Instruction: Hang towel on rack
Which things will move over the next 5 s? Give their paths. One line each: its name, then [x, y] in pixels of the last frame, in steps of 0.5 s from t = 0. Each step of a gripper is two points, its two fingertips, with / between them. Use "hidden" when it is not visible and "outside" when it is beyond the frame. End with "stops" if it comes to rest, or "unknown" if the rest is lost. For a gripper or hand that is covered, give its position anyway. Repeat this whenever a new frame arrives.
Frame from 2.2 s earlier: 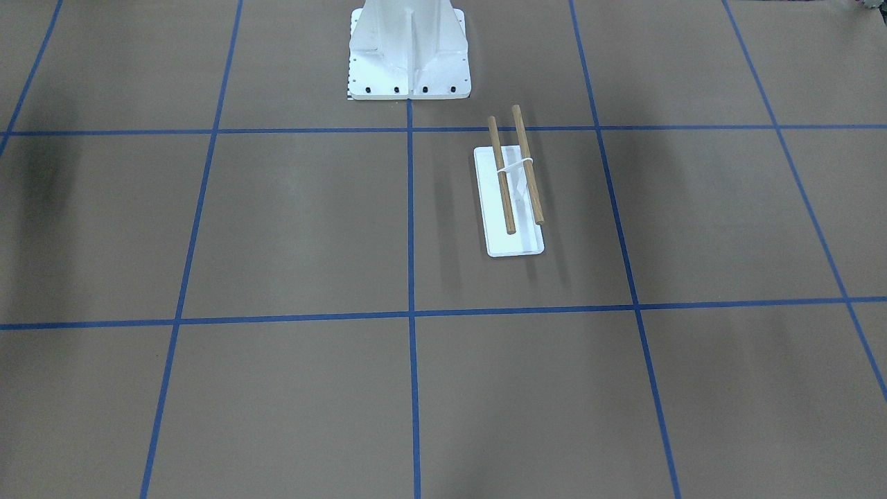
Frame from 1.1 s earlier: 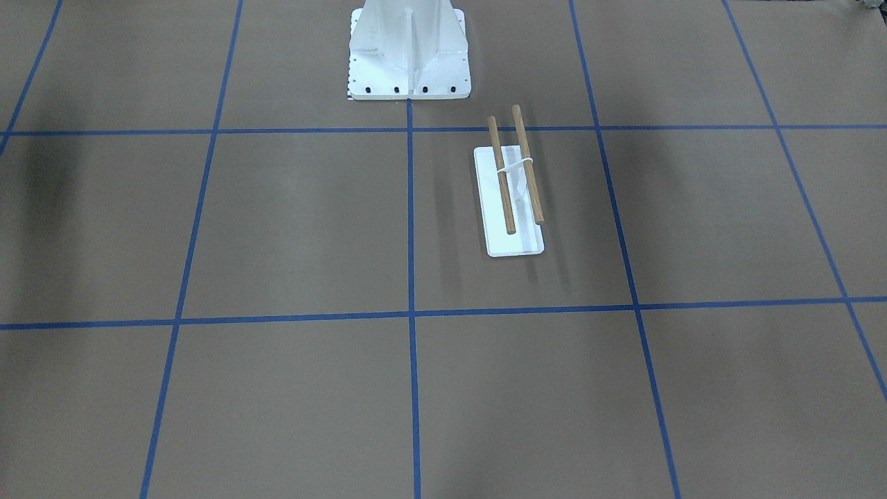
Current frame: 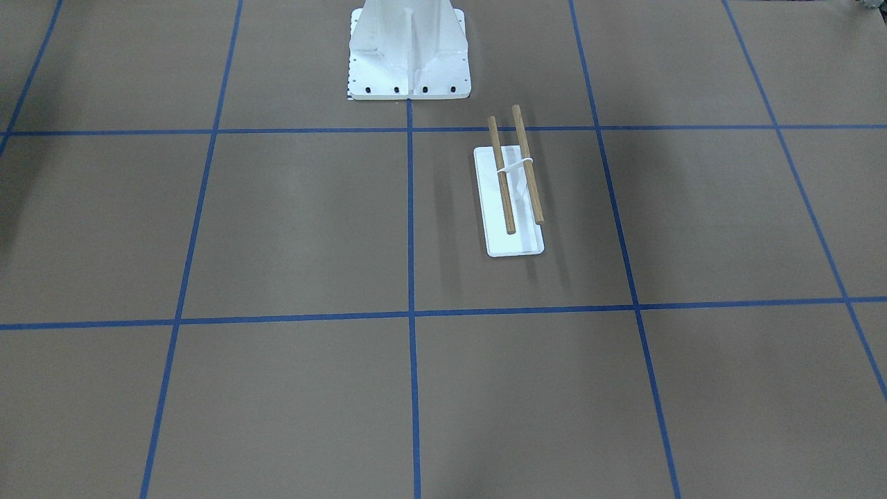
blue and grey towel: hidden hidden hidden hidden hidden hidden hidden [262, 225] [290, 218] [337, 207] [384, 196]
robot's left gripper: outside outside outside outside outside outside outside [820, 240]/[767, 222] [652, 237]/[604, 226] [544, 237]/[501, 242] [489, 233]/[453, 248]
robot's right gripper: outside outside outside outside outside outside [34, 254]/[32, 255] [205, 230]/[203, 230] [285, 200]/[282, 200] [349, 184]/[347, 185] [392, 171]/[390, 172]

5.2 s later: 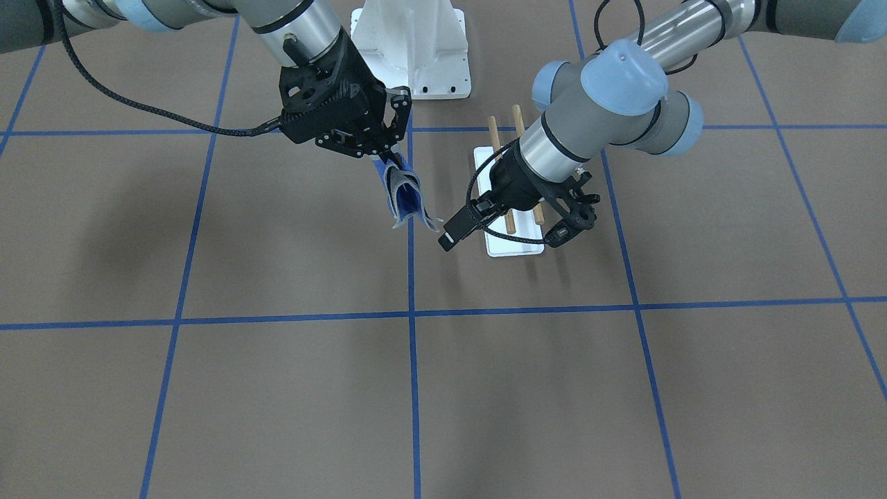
blue and grey towel: [403, 191] [402, 185] [401, 179] [402, 173] [406, 168] [407, 168] [407, 168] [411, 174] [437, 217] [446, 210] [451, 189]
robot's left gripper: [477, 227]/[443, 246] [457, 211]/[424, 231] [447, 203]/[414, 223] [447, 203]/[414, 223] [444, 201]/[413, 219] [441, 203]/[415, 217] [432, 206]/[420, 212] [426, 208]/[425, 209] [427, 208]/[426, 208] [430, 204]/[429, 205] [441, 158]/[440, 158]
robot's right gripper: [398, 165]/[396, 166] [401, 159]/[399, 160] [401, 156]/[399, 158] [404, 146]/[402, 147] [406, 145]/[404, 146] [408, 143]/[406, 144] [407, 144]/[405, 145] [407, 145]/[403, 146] [415, 134]/[371, 155] [375, 142]/[317, 165] [308, 222]/[247, 232]

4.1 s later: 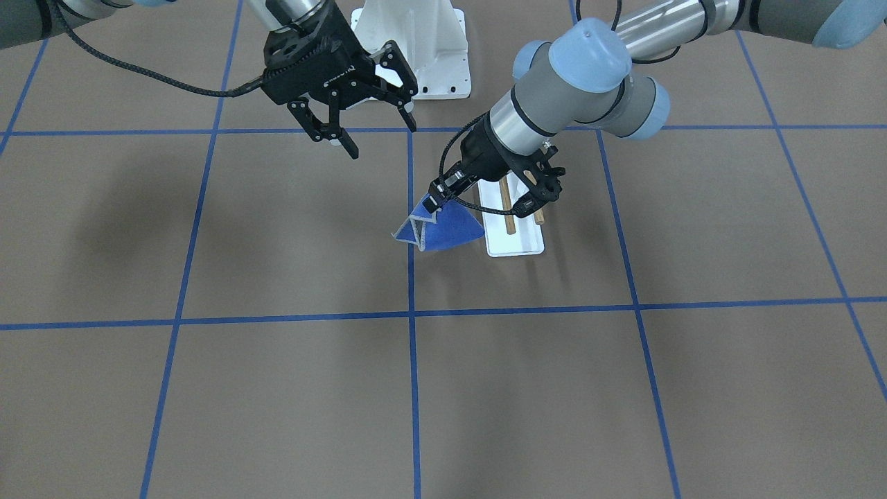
blue and grey towel: [442, 226] [447, 205] [452, 185] [457, 164] [488, 176] [519, 188] [524, 198] [513, 202] stops
robot's left gripper: [428, 208]/[427, 209] [431, 198]/[430, 199] [446, 148]/[445, 148] [480, 149]/[479, 149] [531, 166]/[531, 166] [583, 171]/[582, 171] [588, 184]/[582, 190] [603, 193]/[582, 210] [685, 221]/[644, 227] [819, 234]/[757, 231] outside/[874, 200]
robot's right gripper: [410, 130]/[361, 154] [360, 157]/[301, 177] [292, 239]/[232, 247] [181, 314]/[115, 323] [46, 322]/outside outside outside outside outside outside outside

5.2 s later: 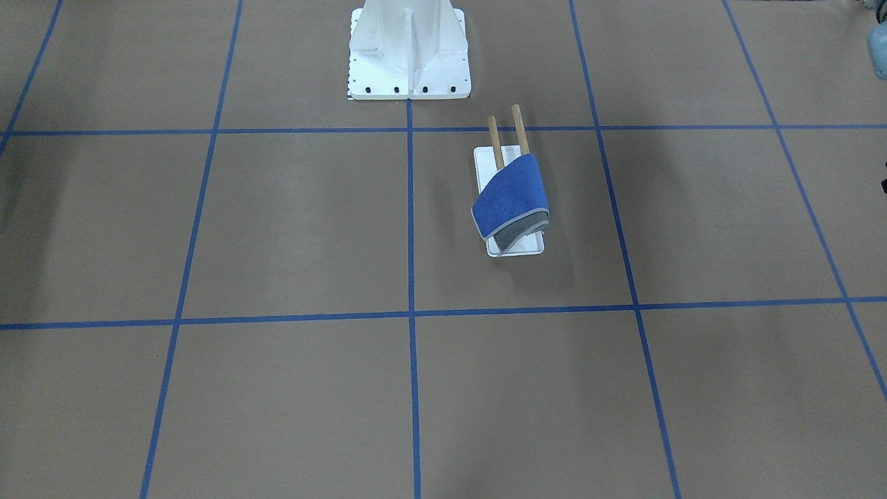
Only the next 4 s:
robot's left gripper: outside/[883, 190] outside outside stops

